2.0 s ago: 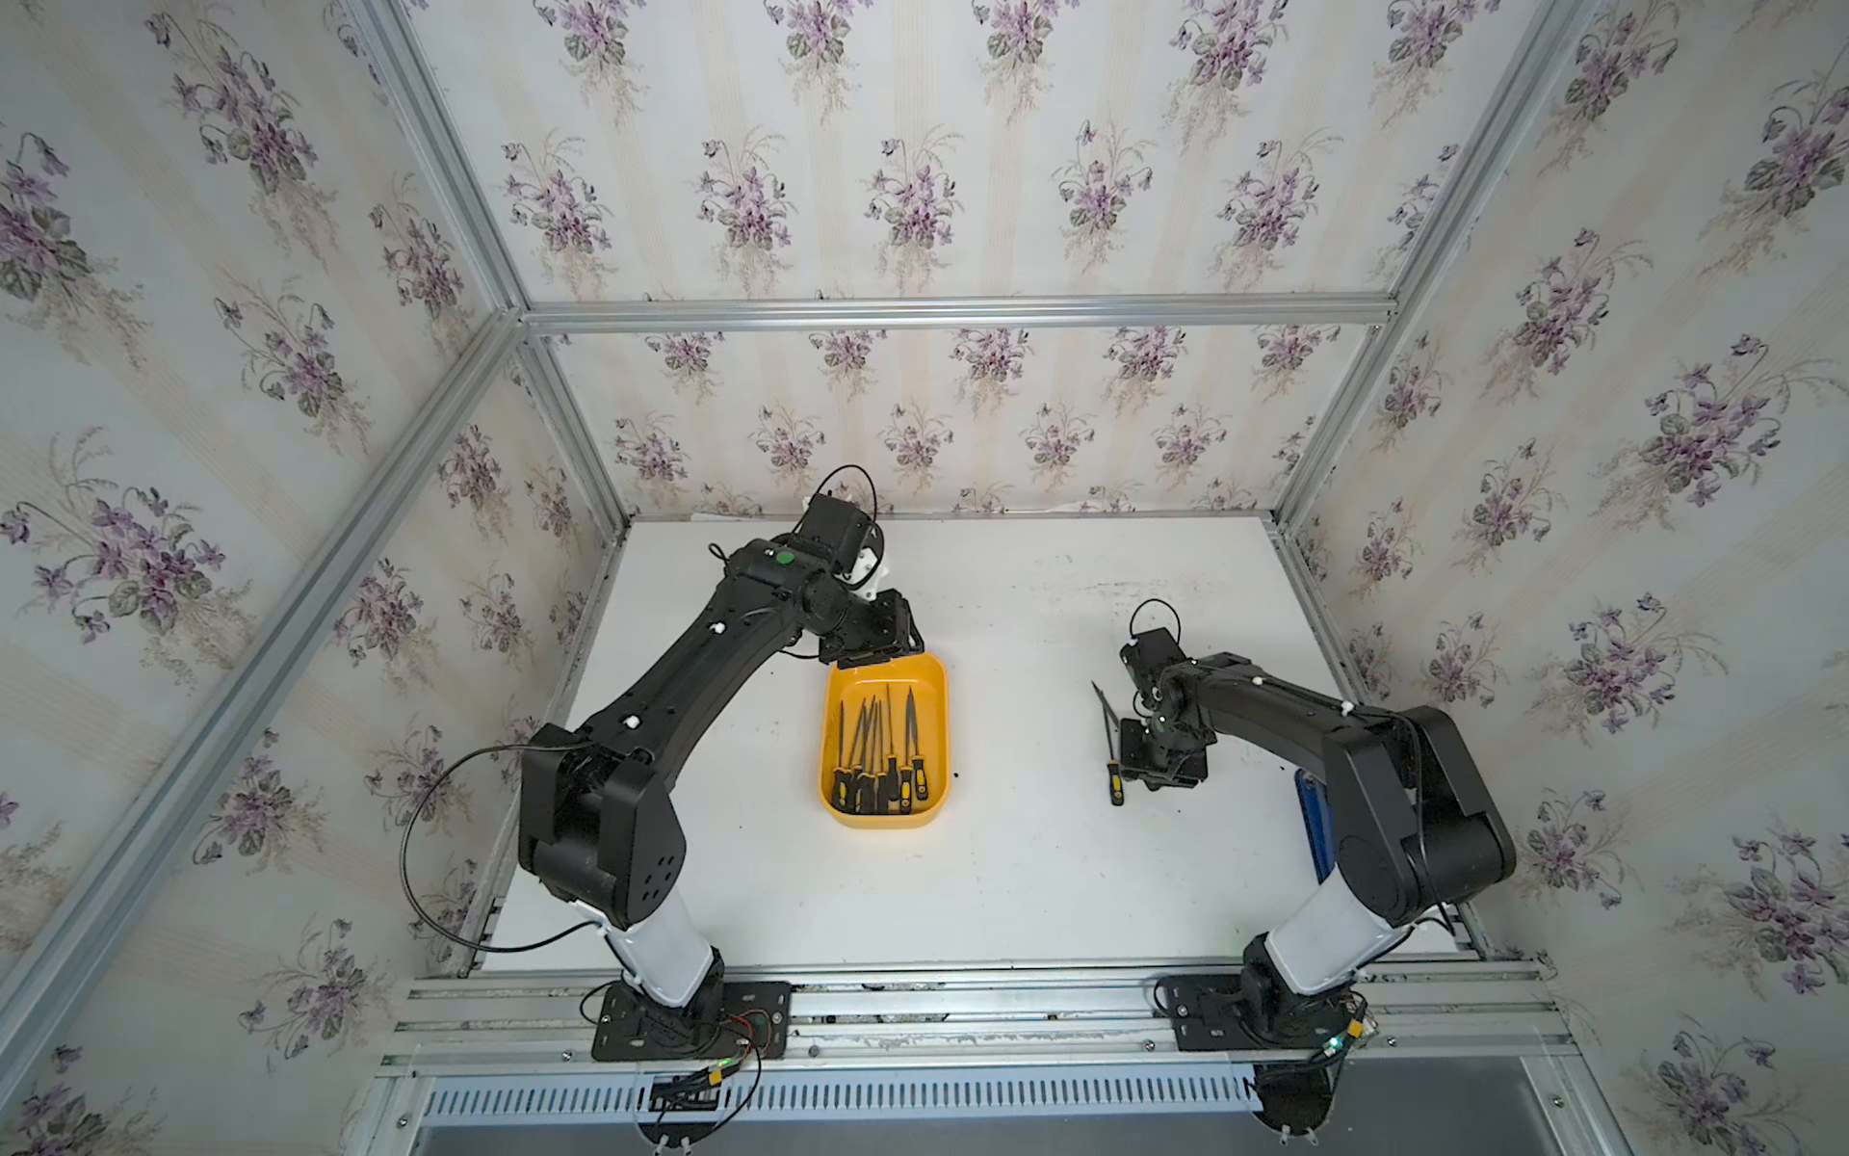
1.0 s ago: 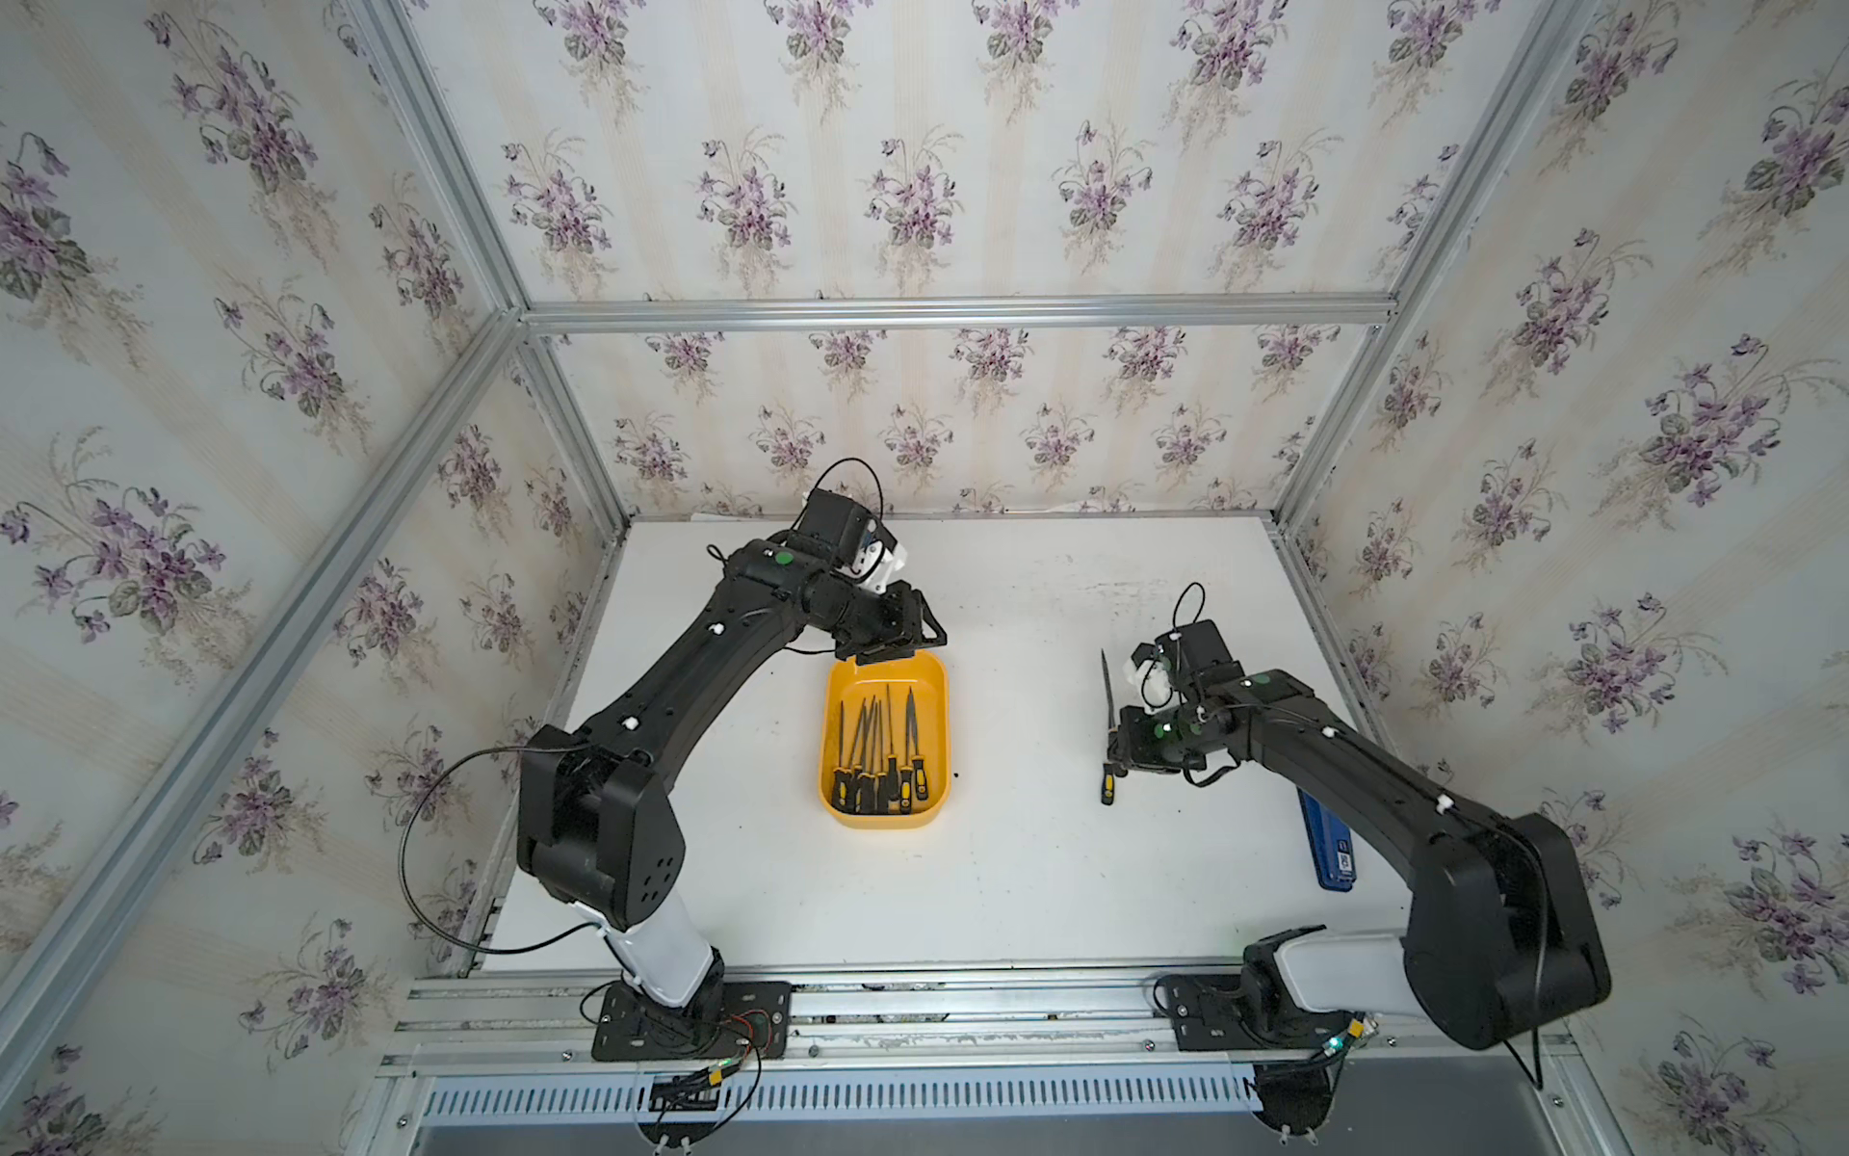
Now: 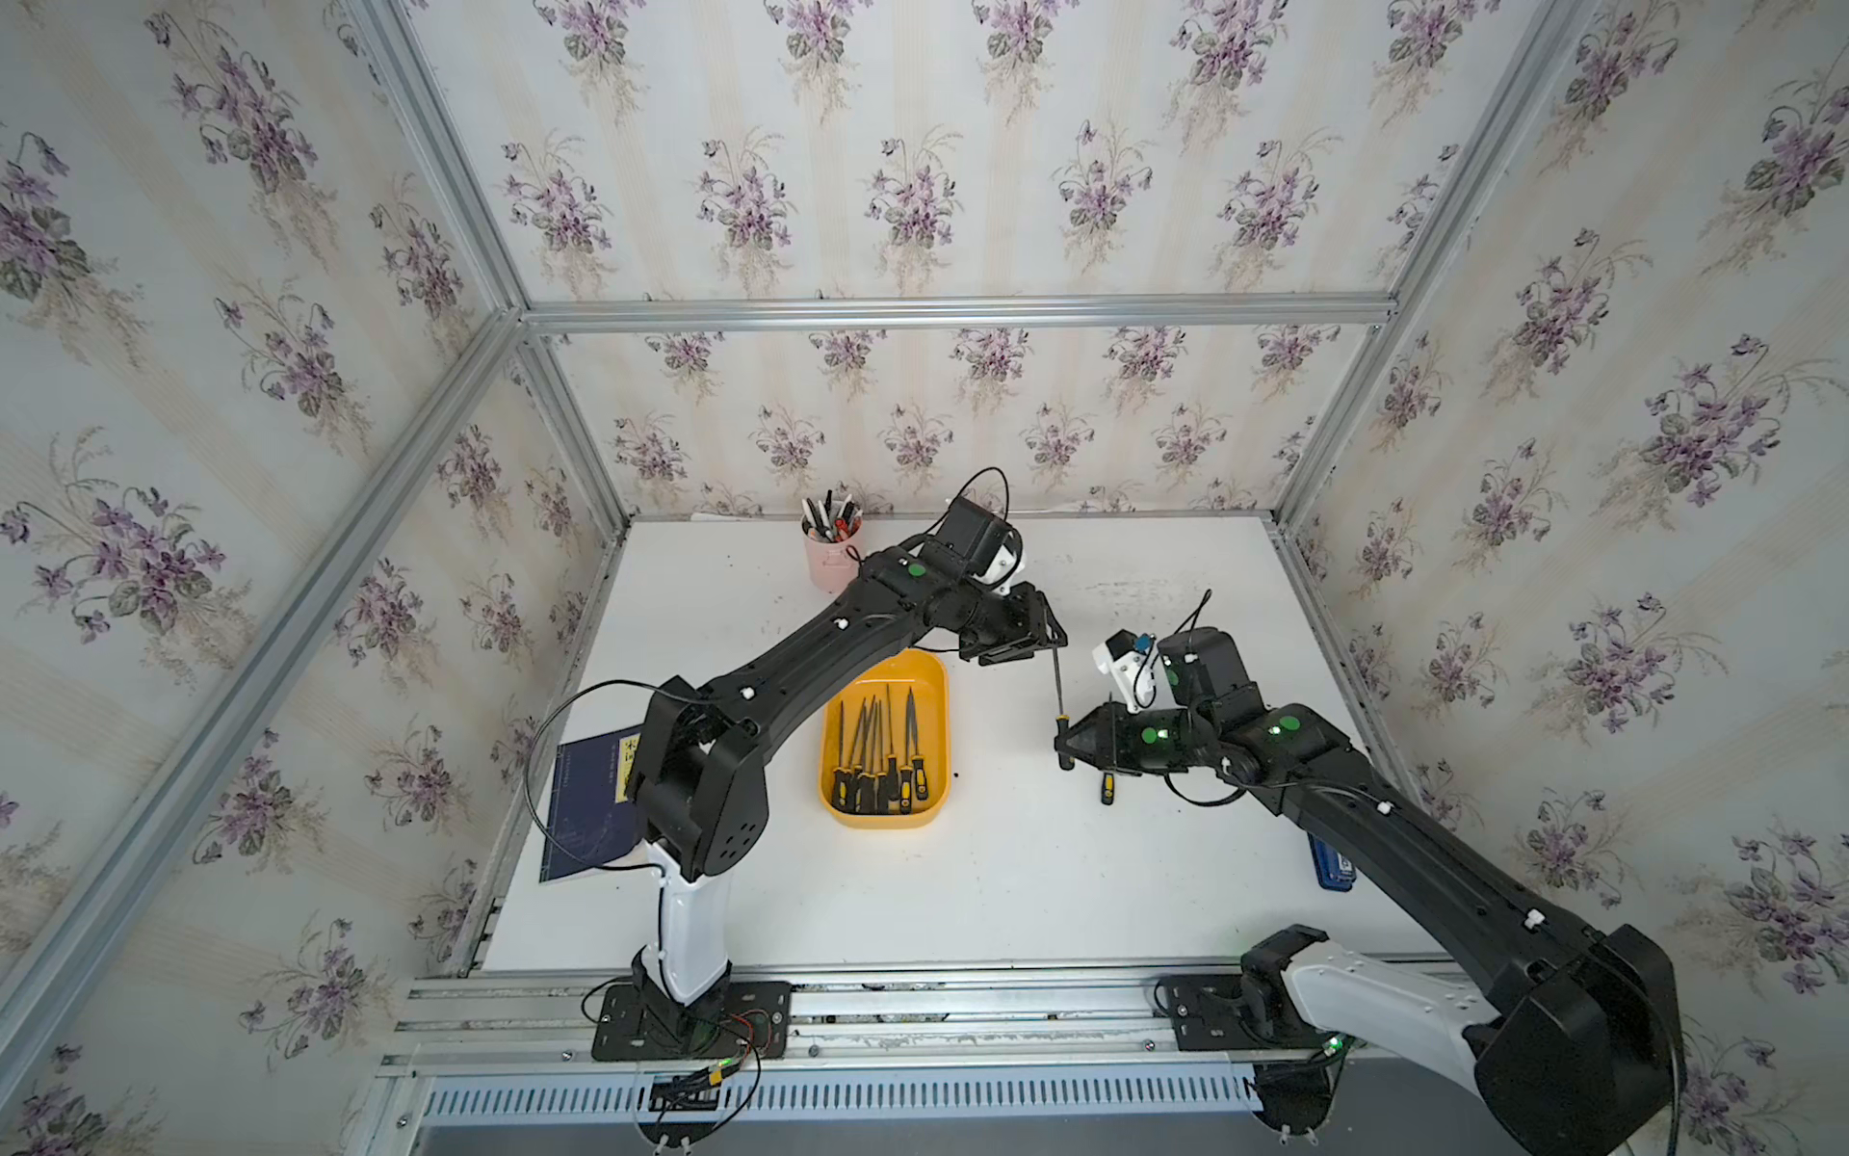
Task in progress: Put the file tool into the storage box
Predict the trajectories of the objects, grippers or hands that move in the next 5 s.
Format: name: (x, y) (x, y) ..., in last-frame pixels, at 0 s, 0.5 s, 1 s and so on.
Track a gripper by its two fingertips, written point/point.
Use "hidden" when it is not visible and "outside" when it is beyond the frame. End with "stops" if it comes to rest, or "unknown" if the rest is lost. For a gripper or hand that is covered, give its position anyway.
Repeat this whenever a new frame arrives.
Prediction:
black-handled file: (1060, 702) (1046, 714) (974, 708) (887, 717) (879, 728) (872, 740) (864, 751) stops
robot's left gripper: (1035, 650)/(1065, 640) (1045, 652)/(1045, 652) (976, 646)/(977, 645) (892, 658)/(893, 658) (879, 687)/(880, 687) (881, 702)/(882, 702) (879, 715)/(881, 715) (872, 708)/(891, 705) (887, 636)/(917, 630) (914, 626)/(945, 619) (912, 638)/(943, 631)
robot's right gripper: (1056, 744)/(1064, 746) (1044, 753)/(1051, 755) (1028, 732)/(1068, 737) (1034, 740)/(1074, 745) (1037, 751)/(1079, 757) (1038, 757)/(1080, 763) (1043, 763)/(1085, 768) (1045, 763)/(1088, 769) (1085, 774)/(1133, 785) (1090, 780)/(1127, 787) (1112, 786)/(1115, 787)

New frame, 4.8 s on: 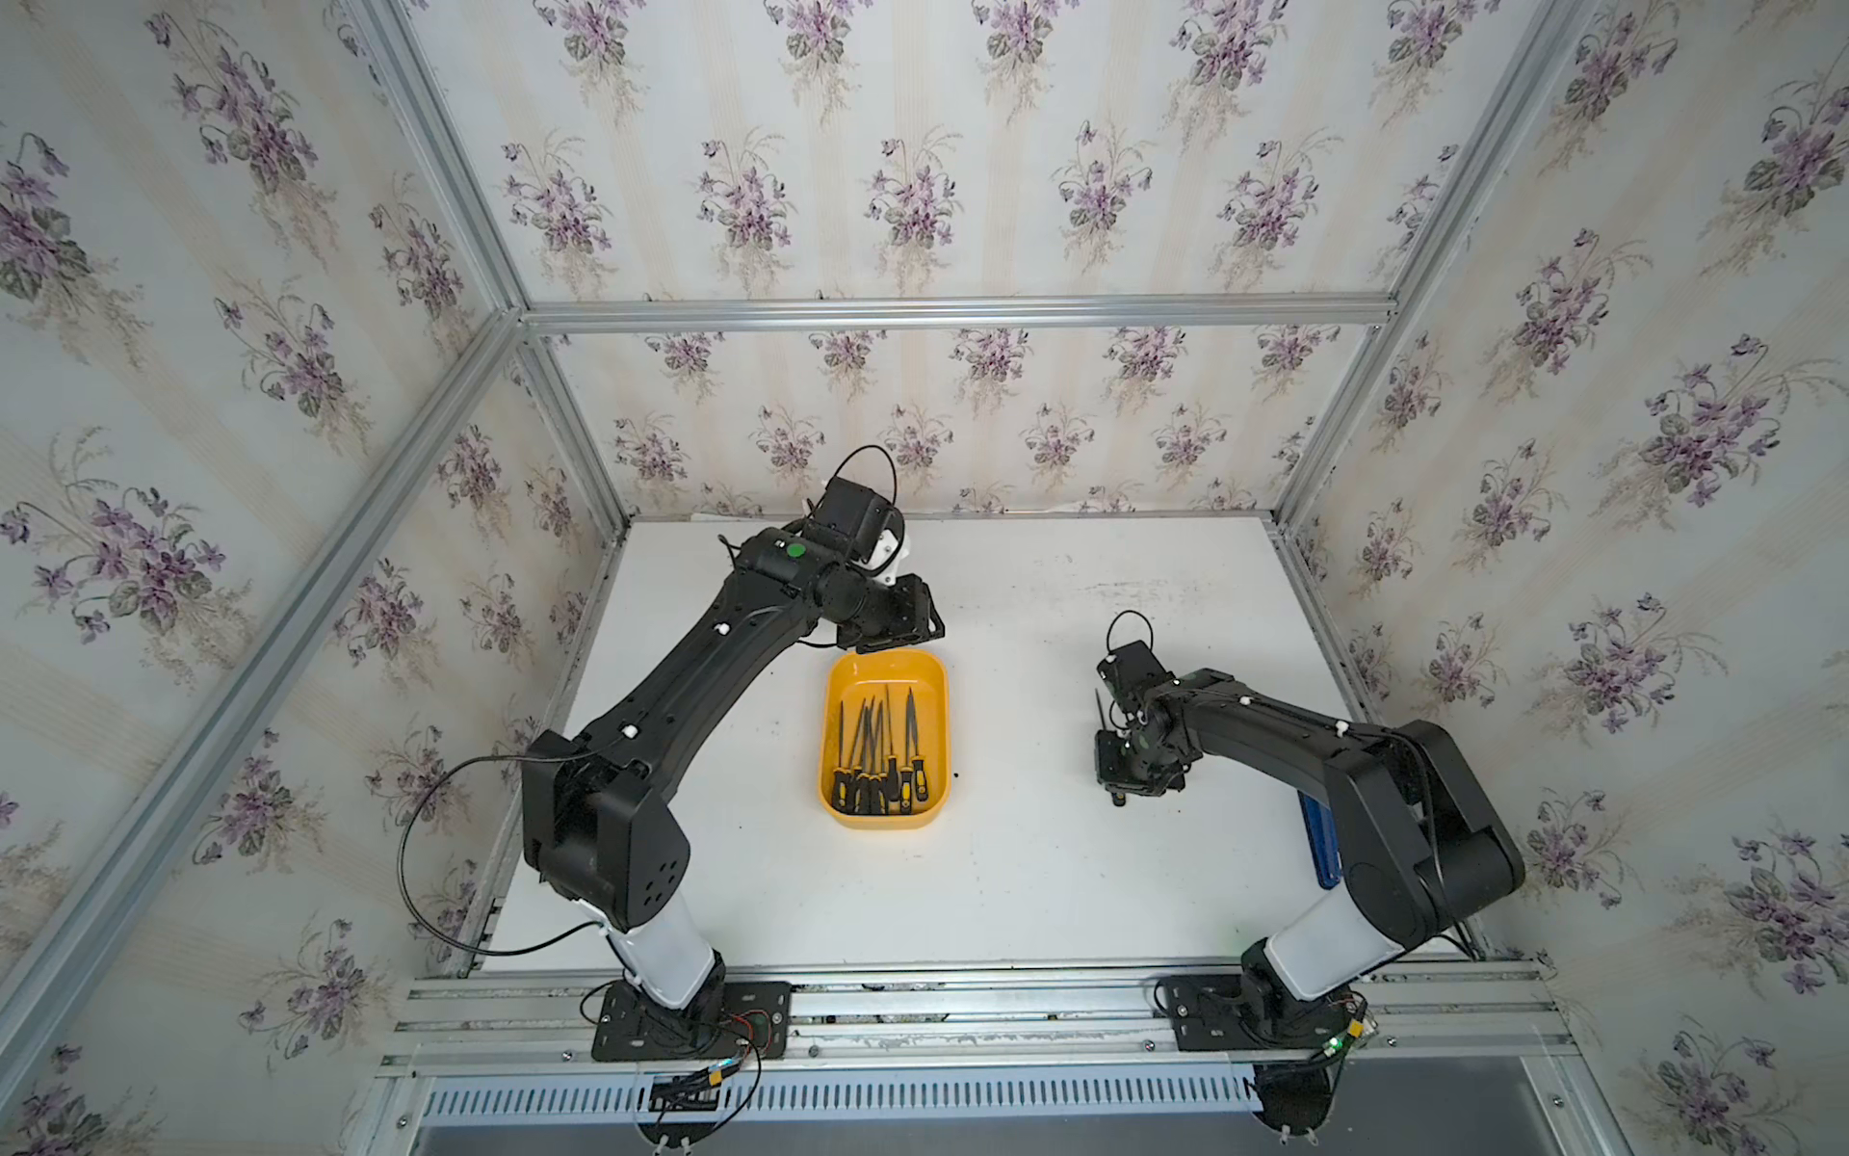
file with yellow and black handle: (1109, 751) (1104, 749) (1075, 711) (1052, 715) (1039, 721) (976, 707) (910, 702) (887, 731) (882, 744) stops
robot's left gripper: (911, 638)/(943, 631) (916, 647)/(947, 637) (987, 649)/(1014, 629) (1030, 656)/(1054, 644) (1040, 663)/(1046, 661) (1005, 659)/(1007, 658) (914, 646)/(916, 645) (894, 689)/(896, 688) (898, 702)/(900, 702) (893, 717)/(894, 717) (884, 716)/(898, 713)
robot's right gripper: (1106, 785)/(1123, 787) (1102, 787)/(1110, 788) (1067, 756)/(1073, 758) (1044, 756)/(1050, 758) (1037, 758)/(1043, 760) (1018, 741)/(1054, 748) (1019, 747)/(1058, 753) (1021, 752)/(1060, 758) stops

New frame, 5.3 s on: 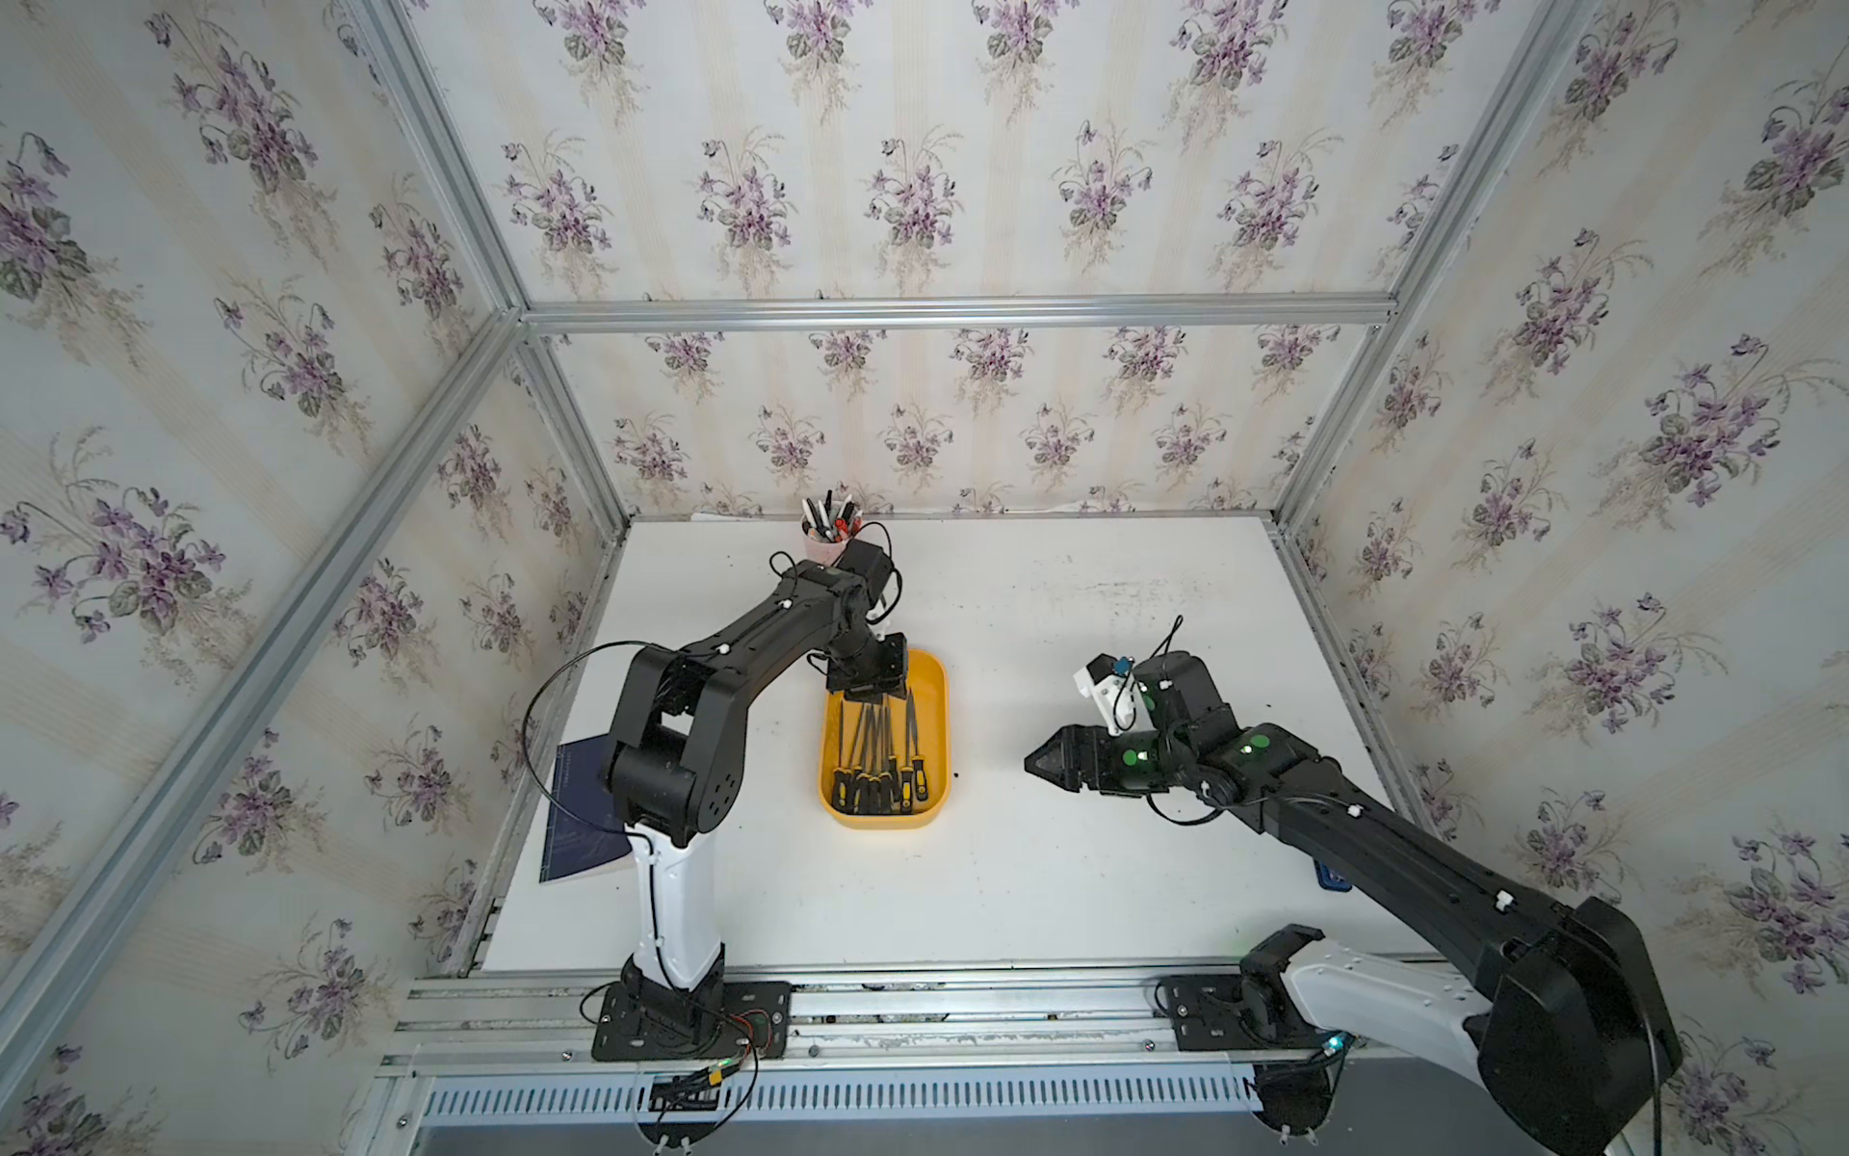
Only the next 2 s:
robot's left gripper: (883, 700)/(905, 696) (878, 611)/(926, 601) (687, 577)/(765, 562) (653, 710)/(728, 699) (686, 692)/(755, 686)
robot's right gripper: (1027, 764)/(1067, 770) (1049, 722)/(1096, 728) (1166, 654)/(1237, 682) (1190, 689)/(1265, 708) (1194, 667)/(1266, 683)

